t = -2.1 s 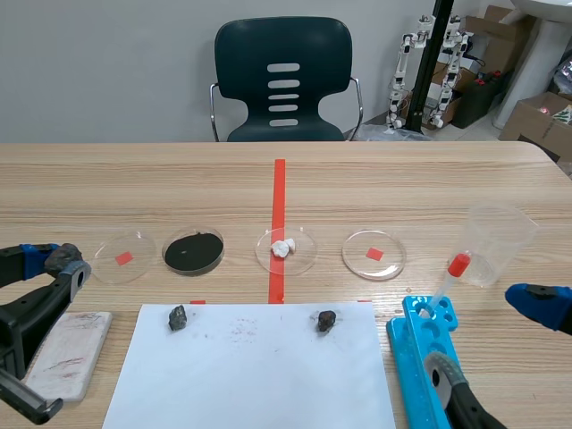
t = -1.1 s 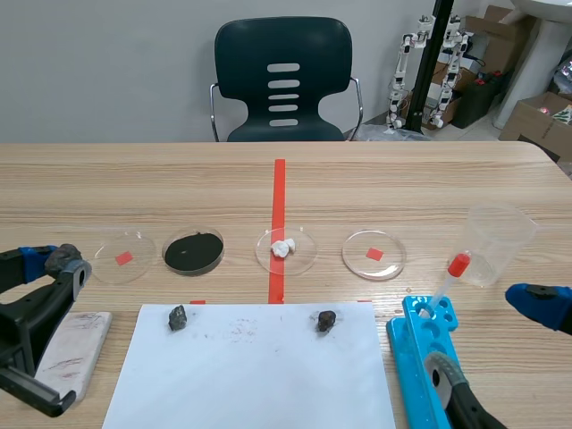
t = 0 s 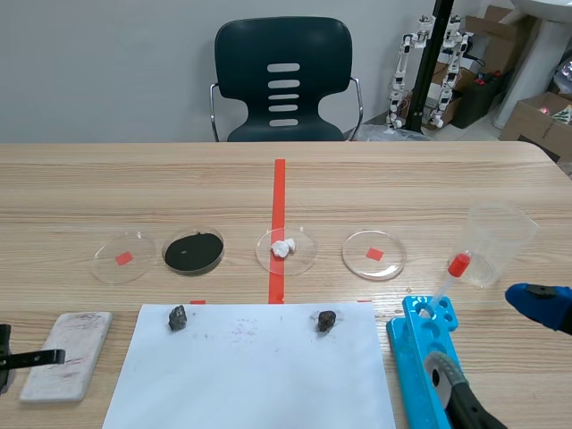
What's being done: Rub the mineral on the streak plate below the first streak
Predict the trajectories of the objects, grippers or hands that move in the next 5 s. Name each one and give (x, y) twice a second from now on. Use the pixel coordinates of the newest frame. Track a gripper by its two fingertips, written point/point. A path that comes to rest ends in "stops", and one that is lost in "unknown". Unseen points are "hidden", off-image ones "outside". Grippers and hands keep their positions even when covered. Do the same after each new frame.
robot's left gripper: outside (29, 340)/(44, 339) (54, 357)/(68, 355) (72, 367)/(84, 364) (68, 371)/(80, 369) (63, 373)/(75, 371) (14, 377)/(27, 375) (62, 366)/(73, 363) (18, 375)/(31, 374) (63, 367)/(74, 364) (45, 370)/(57, 369)

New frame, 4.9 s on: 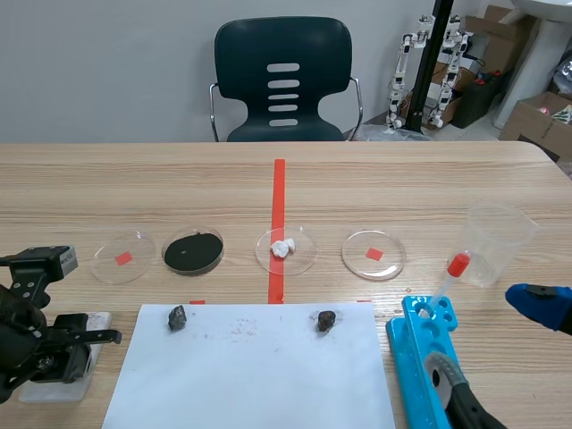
dark gray mineral: hidden hidden hidden hidden hidden hidden (86, 248) (109, 275) (109, 281) stops
robot's left gripper: (61, 370)/(72, 368) (26, 374)/(39, 373) (70, 366)/(81, 364) (71, 369)/(82, 367) outside/(2, 379) outside (76, 246)/(89, 250) (102, 272)/(115, 278) (102, 277)/(114, 283) stops

